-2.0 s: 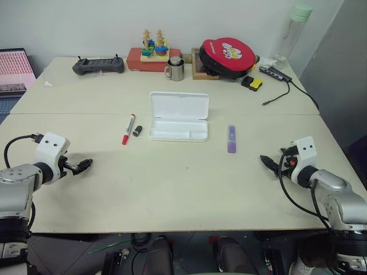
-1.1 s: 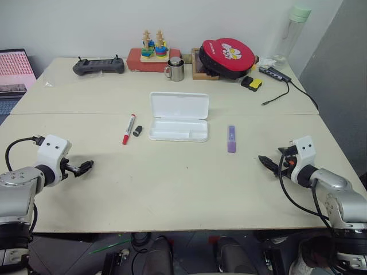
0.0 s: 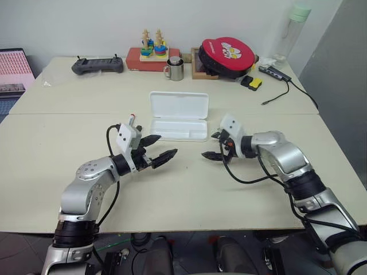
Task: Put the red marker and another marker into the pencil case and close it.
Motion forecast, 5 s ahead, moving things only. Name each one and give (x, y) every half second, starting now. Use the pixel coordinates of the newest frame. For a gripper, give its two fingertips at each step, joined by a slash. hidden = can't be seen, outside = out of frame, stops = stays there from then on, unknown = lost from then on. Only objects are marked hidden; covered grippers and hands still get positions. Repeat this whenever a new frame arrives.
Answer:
white pencil case: (179, 117) (179, 117) (179, 117) (176, 120) (173, 128) (176, 130) (179, 132) stops
red and white marker: (128, 129) (128, 129) (128, 129) (128, 129) (129, 129) (130, 128) (131, 128) (130, 127) (129, 126) (154, 83) (179, 100)
left gripper: (177, 150)/(161, 136) (177, 140)/(159, 128) (175, 138)/(157, 127) (170, 130)/(152, 120) (159, 132)/(140, 123) (148, 135)/(128, 129) (136, 138)/(115, 134) (131, 138)/(117, 136) (127, 137)/(121, 136) (146, 102)/(141, 99) (166, 116)/(162, 109)
right gripper: (201, 154)/(211, 136) (190, 150)/(197, 131) (189, 148)/(193, 136) (187, 147)/(190, 140) (184, 150)/(187, 142) (177, 145)/(182, 130) (169, 140)/(177, 118) (167, 135)/(177, 111) (168, 133)/(178, 109) (191, 123)/(203, 99) (205, 124)/(218, 101)

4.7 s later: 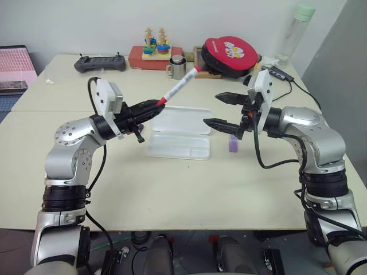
red and white marker: (178, 87) (180, 108) (181, 130) (182, 138) stops
purple highlighter marker: (232, 139) (232, 139) (232, 139) (232, 139) (233, 138) (240, 127) (202, 135) (163, 144) (165, 147) (166, 148) (167, 150)
left gripper: (165, 105)/(160, 100) (166, 123)/(163, 114) (168, 141)/(166, 128) (180, 143)/(176, 124) (196, 137)/(187, 114) (197, 127)/(186, 105) (171, 139)/(156, 123) (144, 151)/(126, 140) (144, 144)/(127, 135) (144, 137)/(127, 132) (144, 131)/(130, 129)
right gripper: (203, 120)/(215, 96) (207, 127)/(220, 104) (211, 133)/(226, 112) (217, 138)/(235, 125) (225, 142)/(244, 139) (237, 133)/(245, 132) (201, 142)/(207, 136) (166, 151)/(170, 140) (164, 144)/(170, 130) (161, 133)/(171, 114) (159, 124)/(172, 101)

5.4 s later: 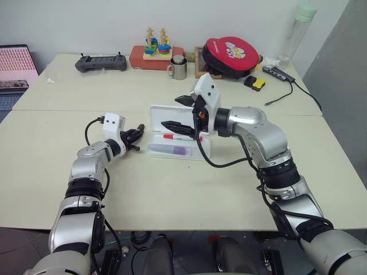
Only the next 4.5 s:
white pencil case: (180, 133) (180, 133) (180, 133) (180, 133) (180, 133) (180, 133) (180, 133) (179, 133) (175, 140) (173, 145)
small black cap-like piece: (140, 129) (147, 92) (199, 149) (203, 148) (200, 150) (196, 152) (193, 152) (196, 152) (194, 152) hidden
left gripper: (143, 131)/(136, 130) (149, 97)/(143, 95) (198, 153)/(196, 147) (202, 151)/(199, 145) (201, 153)/(198, 146) (199, 149)/(193, 136) (174, 130)/(160, 114) (147, 112)/(128, 102) (151, 117)/(133, 106) (149, 128)/(131, 117)
right gripper: (161, 123)/(174, 100) (193, 125)/(207, 104) (214, 135)/(229, 114) (214, 139)/(228, 118) (213, 143)/(228, 121) (211, 136)/(225, 116) (199, 107)/(208, 94) (192, 103)/(191, 95) (188, 123)/(189, 119) (186, 142)/(187, 139)

